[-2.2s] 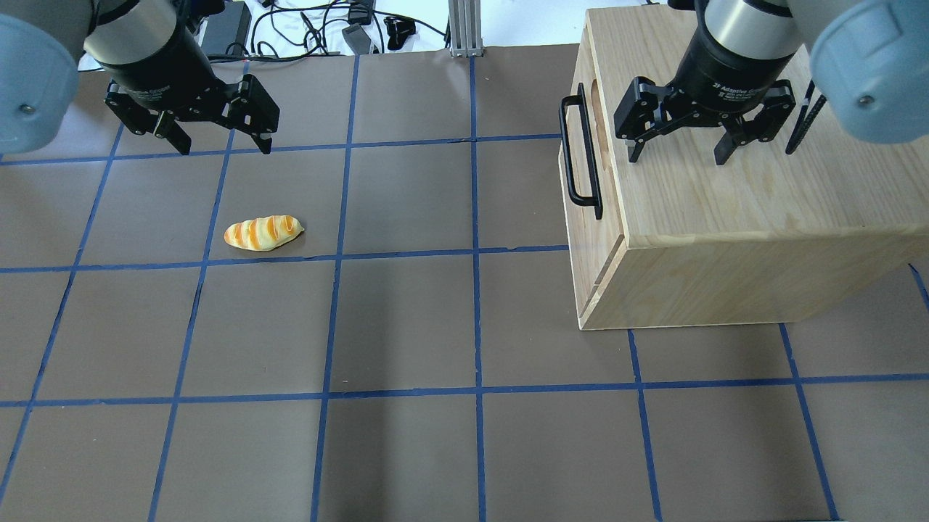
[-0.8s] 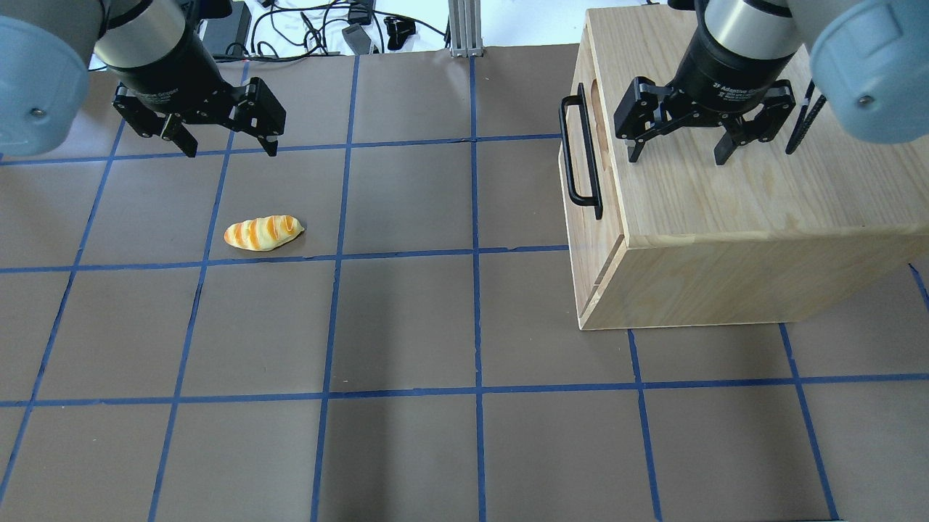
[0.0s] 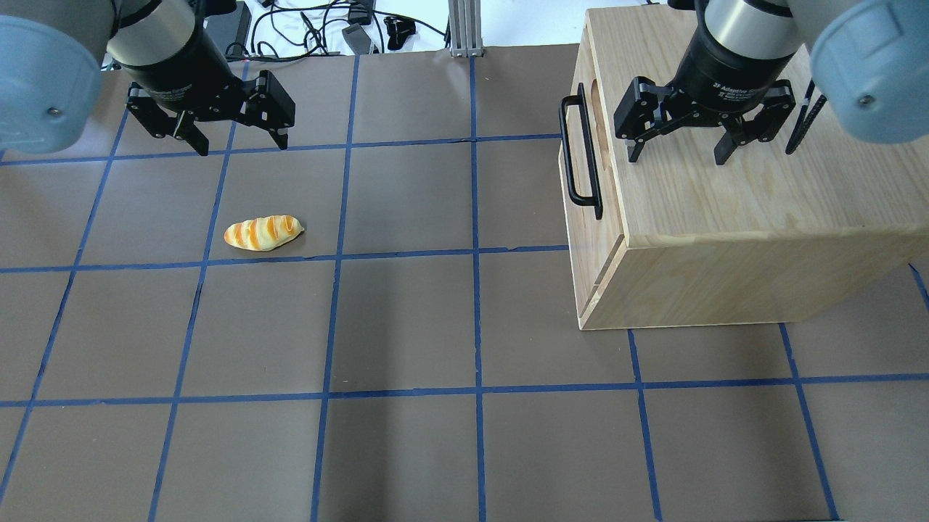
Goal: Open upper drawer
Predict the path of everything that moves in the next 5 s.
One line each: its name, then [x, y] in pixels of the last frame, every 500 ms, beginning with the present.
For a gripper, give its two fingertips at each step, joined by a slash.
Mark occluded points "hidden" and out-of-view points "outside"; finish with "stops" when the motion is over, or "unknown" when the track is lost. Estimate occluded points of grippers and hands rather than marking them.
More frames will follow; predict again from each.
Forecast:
wooden upper drawer with black handle: [694, 152] [694, 152] [694, 152] [694, 152] [694, 152] [694, 152] [694, 152] [694, 152] [685, 153] [675, 153] [659, 154]
robot's left gripper: [209, 149]/[282, 143] [289, 140]/[356, 130] [388, 133]/[454, 120] [456, 136]/[519, 120] [486, 140]/[548, 122] [496, 146]/[557, 127] [507, 151]/[567, 131] [508, 157]/[568, 138] [502, 155]/[562, 139] [491, 148]/[552, 136] [473, 140]/[533, 131]

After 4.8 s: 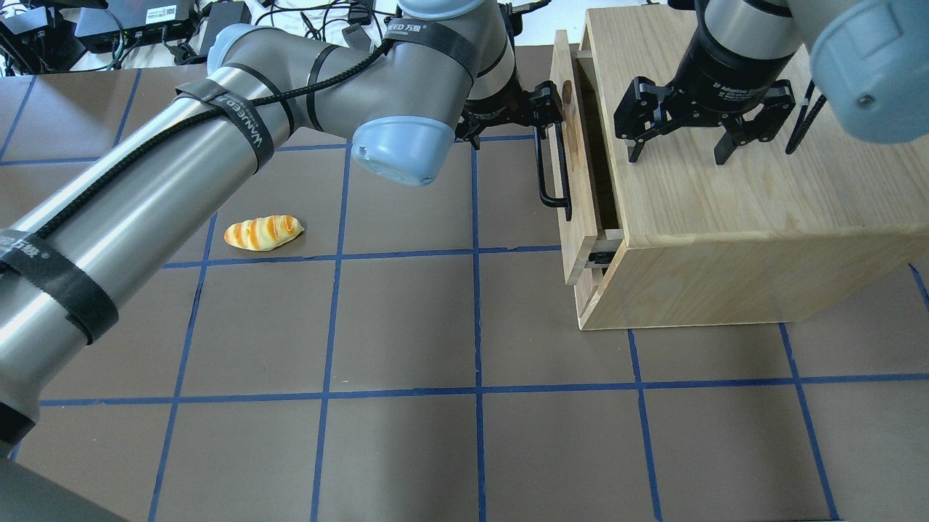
wooden upper drawer with black handle: [669, 154] [648, 154] [623, 154] [600, 151] [579, 148] [571, 149] stops
robot's left gripper: [479, 143]/[539, 133] [461, 134]/[521, 125] [436, 124]/[496, 116] [418, 117]/[477, 111] [398, 114]/[456, 107] [387, 118]/[446, 111] [385, 116]/[444, 108] [376, 112]/[436, 103] [322, 98]/[387, 89] [253, 108]/[324, 104] [192, 116]/[267, 108]

